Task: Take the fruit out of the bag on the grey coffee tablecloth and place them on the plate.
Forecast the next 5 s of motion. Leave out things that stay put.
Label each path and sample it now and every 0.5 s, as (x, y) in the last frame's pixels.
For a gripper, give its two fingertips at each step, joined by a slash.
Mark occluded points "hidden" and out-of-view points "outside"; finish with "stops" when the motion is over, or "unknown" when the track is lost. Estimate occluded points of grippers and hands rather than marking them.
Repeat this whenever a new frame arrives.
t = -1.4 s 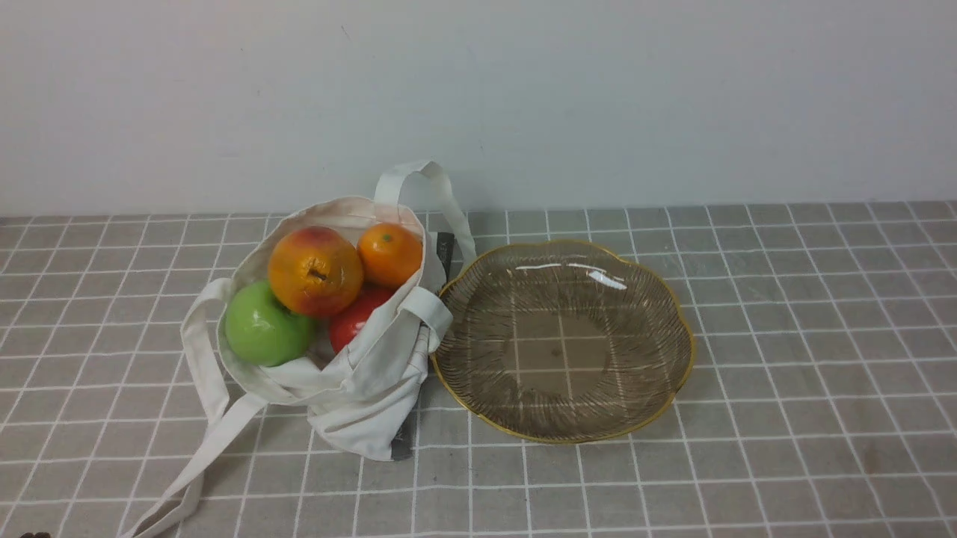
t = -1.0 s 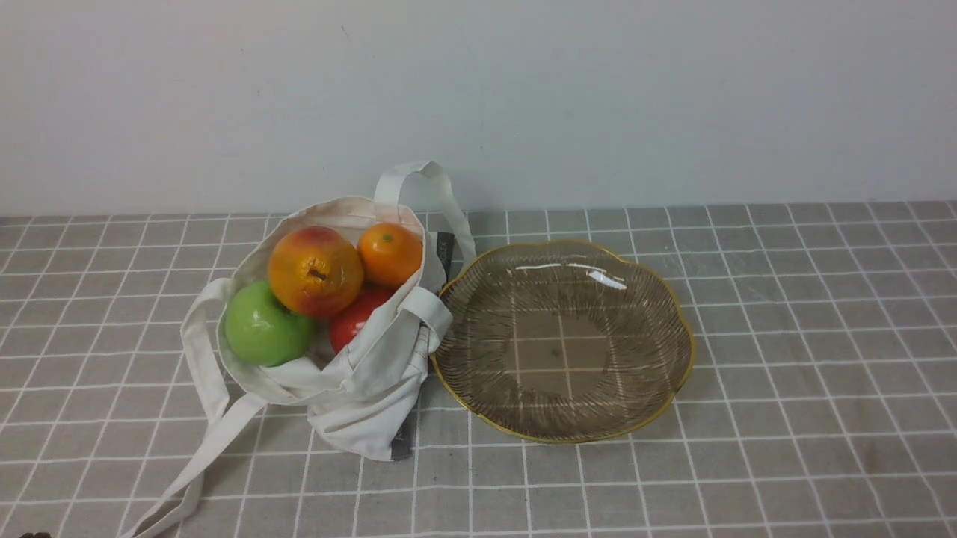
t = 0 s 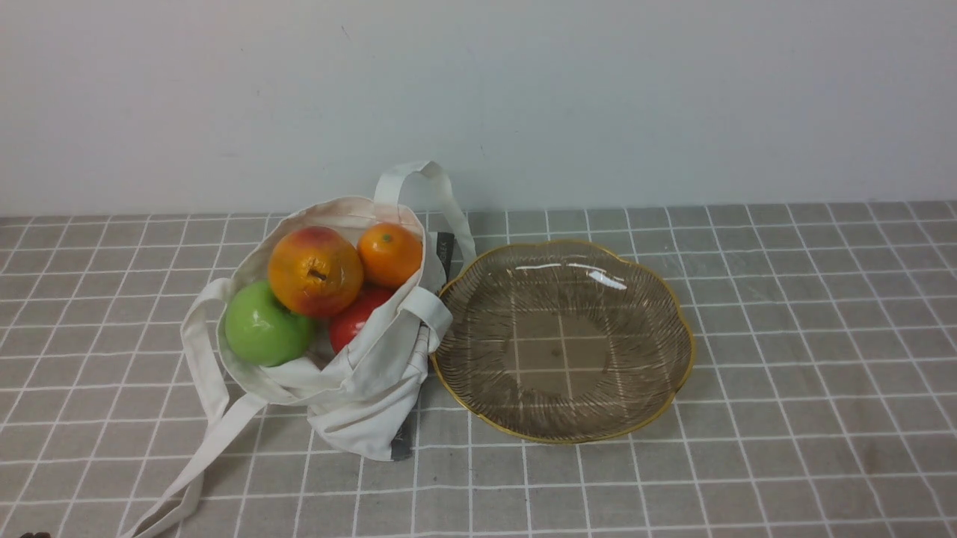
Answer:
yellow-orange pear: (316, 272) (316, 272) (316, 272) (316, 272) (316, 272) (316, 272) (316, 271) (319, 267) (321, 264) (320, 242) (316, 188)
robot's left gripper: outside outside outside (94, 502)/(94, 502) (110, 425)/(113, 425) (211, 326)/(279, 304) (273, 271)/(338, 229) (291, 294)/(344, 251) (304, 297)/(346, 259) (310, 297)/(348, 264) (292, 227)/(334, 194)

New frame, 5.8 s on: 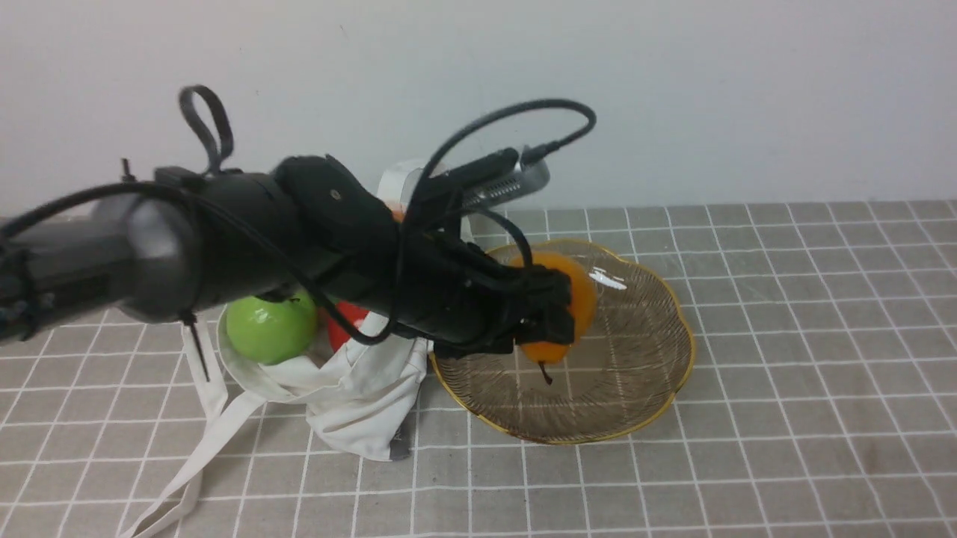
yellow-orange pear: (550, 305) (576, 339) (605, 355) (625, 363) stops
robot's left gripper: (519, 340)/(566, 331) (534, 373)/(574, 363) (516, 317)/(575, 309) (397, 208)/(398, 208) (267, 260)/(267, 260) outside outside (47, 473)/(47, 473) outside stops

